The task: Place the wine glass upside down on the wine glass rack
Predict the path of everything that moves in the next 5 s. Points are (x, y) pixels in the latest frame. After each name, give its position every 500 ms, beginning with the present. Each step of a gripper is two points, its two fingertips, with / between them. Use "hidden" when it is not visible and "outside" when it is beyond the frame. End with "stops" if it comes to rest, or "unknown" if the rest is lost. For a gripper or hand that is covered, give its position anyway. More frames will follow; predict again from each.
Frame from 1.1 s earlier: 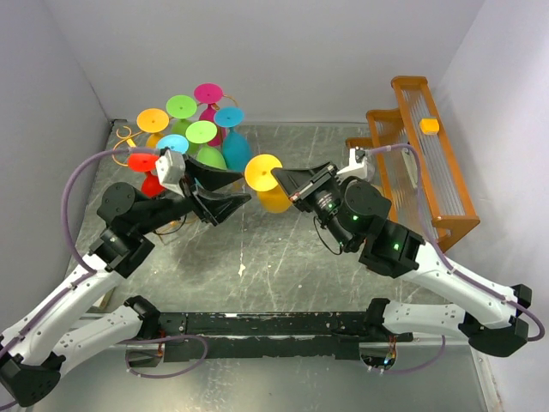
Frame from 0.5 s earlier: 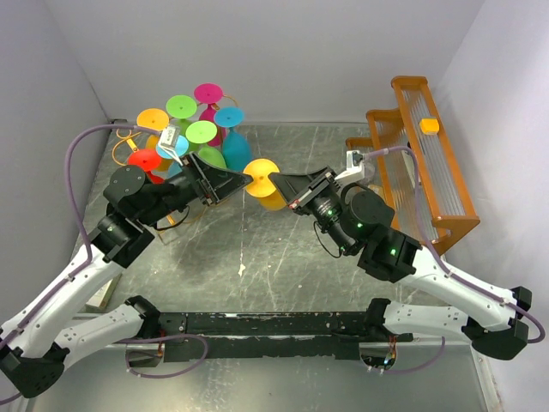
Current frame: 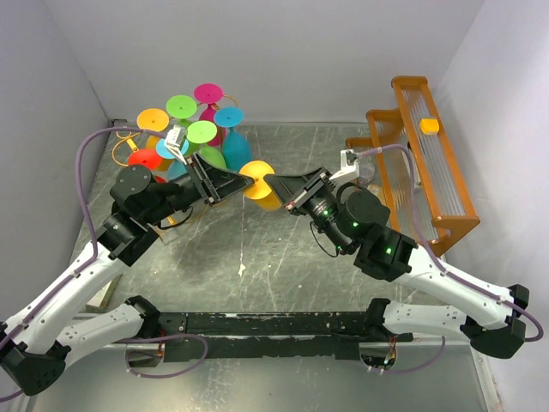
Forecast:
yellow plastic wine glass: (262, 185) (266, 175) (234, 108) (164, 64) (120, 88) (115, 117) (120, 130) (123, 139) (126, 148) stops
robot's left gripper: (252, 180)/(253, 180) (259, 177)/(259, 177) (242, 108)/(242, 108) (170, 57)/(170, 57) (105, 75)/(105, 75) (112, 103)/(112, 103) (117, 119)/(117, 119) (120, 127)/(120, 127) (114, 140)/(117, 134) (95, 146)/(108, 131) (109, 157)/(138, 152)
robot's right gripper: (267, 175)/(267, 175) (264, 172)/(273, 176) (298, 164)/(308, 169) (290, 168)/(303, 173) (282, 178)/(297, 184) (276, 183)/(292, 188) (277, 183)/(293, 188) (280, 182)/(295, 188) (281, 182)/(296, 188) (279, 182)/(295, 188) (291, 190)/(321, 196)

